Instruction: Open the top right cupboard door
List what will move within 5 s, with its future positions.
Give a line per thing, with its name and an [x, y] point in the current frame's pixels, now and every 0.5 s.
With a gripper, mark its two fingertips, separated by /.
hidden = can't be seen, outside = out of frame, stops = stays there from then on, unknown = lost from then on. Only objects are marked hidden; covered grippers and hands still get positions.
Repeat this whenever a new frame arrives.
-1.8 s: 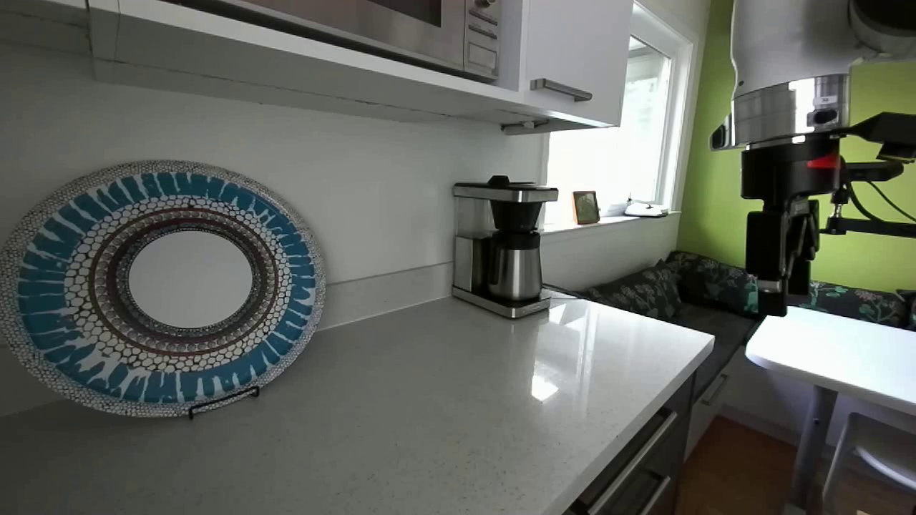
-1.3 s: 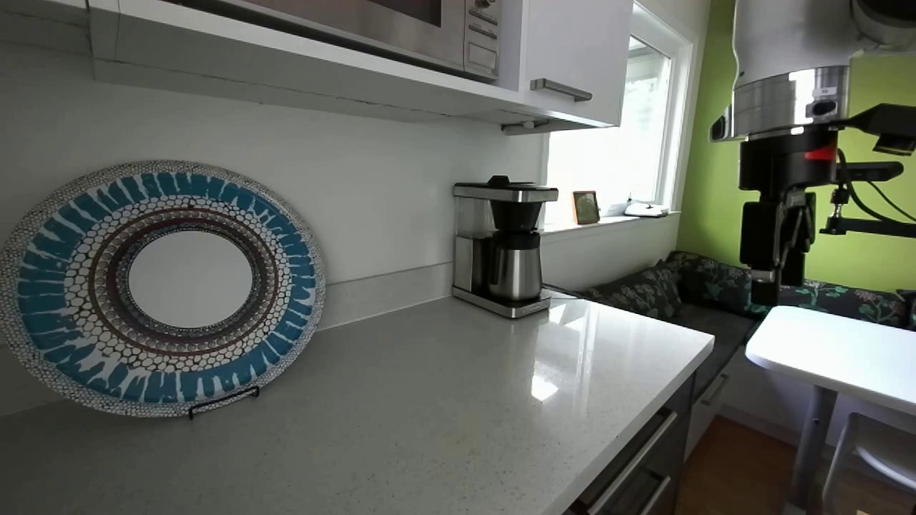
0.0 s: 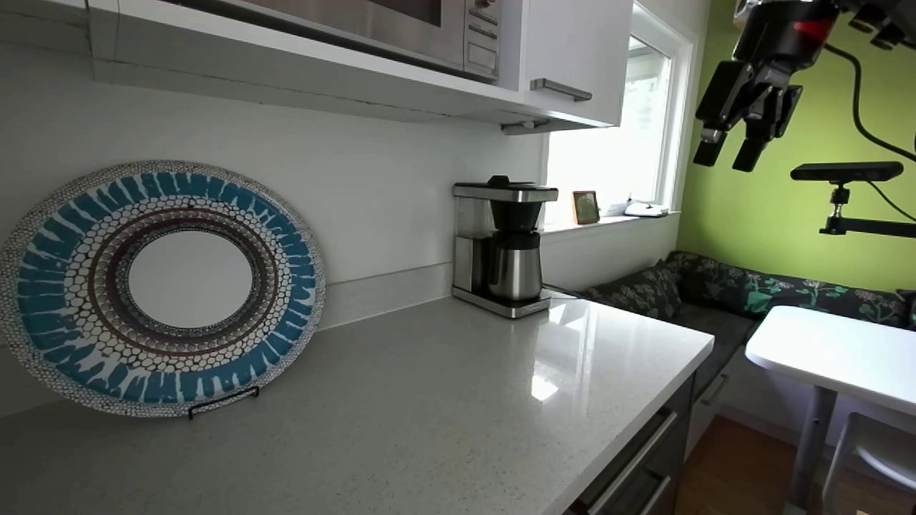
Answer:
gripper: [739, 171]/[704, 167] [738, 149]/[701, 143] [741, 142]/[700, 133] [769, 113]/[716, 99] [800, 78]/[735, 60] [797, 77]/[732, 59] [738, 77]/[683, 52] [696, 72]/[647, 45] [673, 76]/[628, 50] [664, 83]/[621, 57] [655, 94]/[613, 69]

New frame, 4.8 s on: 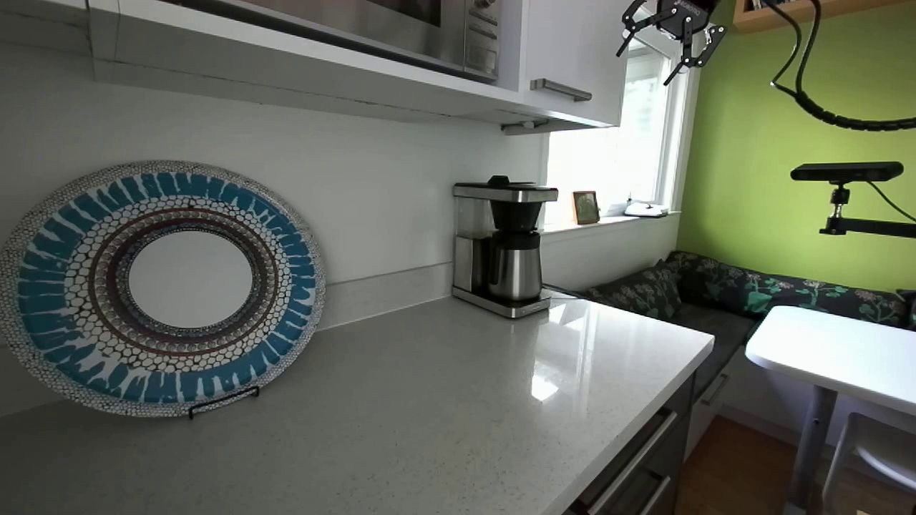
gripper: [663, 85]/[620, 59] [634, 100]/[595, 73] [614, 96]/[577, 69] [601, 100]/[566, 73] [591, 106]/[557, 78] [585, 111]/[551, 84] [580, 113]/[546, 87] [580, 115]/[546, 89] [573, 116]/[548, 97] [561, 104]/[552, 97] [565, 103]/[557, 96]

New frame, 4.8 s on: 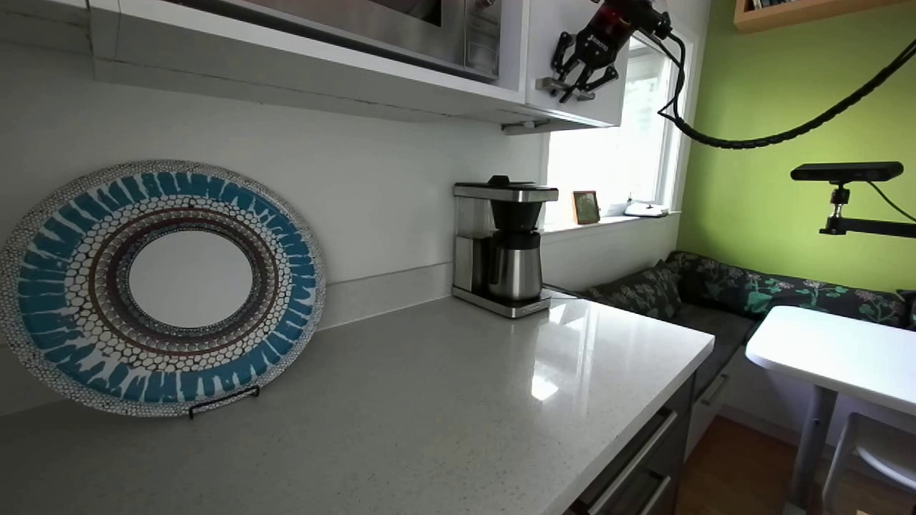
white cupboard door: [578, 54] [587, 54] [604, 54] [612, 54] [620, 53] [641, 53] [673, 54] [691, 54] stops
gripper: [562, 104]/[553, 97] [580, 102]/[571, 95] [611, 100]/[601, 93] [634, 99]/[624, 92] [634, 99]/[625, 92] [662, 98]/[653, 91] [708, 100]/[700, 93] [710, 106]/[704, 100] [706, 107]/[700, 101] [709, 106]/[696, 89] [712, 103]/[695, 75]

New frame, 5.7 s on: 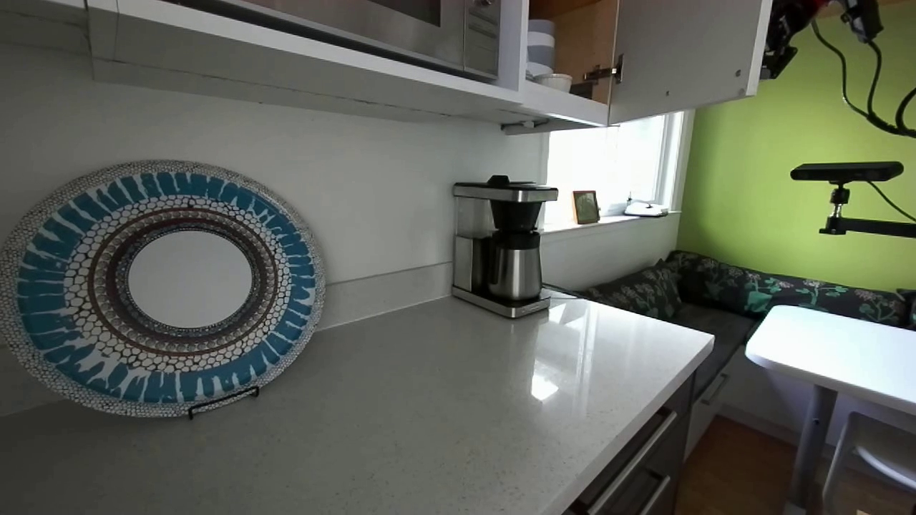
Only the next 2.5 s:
gripper: [744, 90]/[727, 60] [785, 81]/[769, 49] [819, 59]/[806, 22] [853, 33]/outside [891, 17]/outside [908, 15]/outside

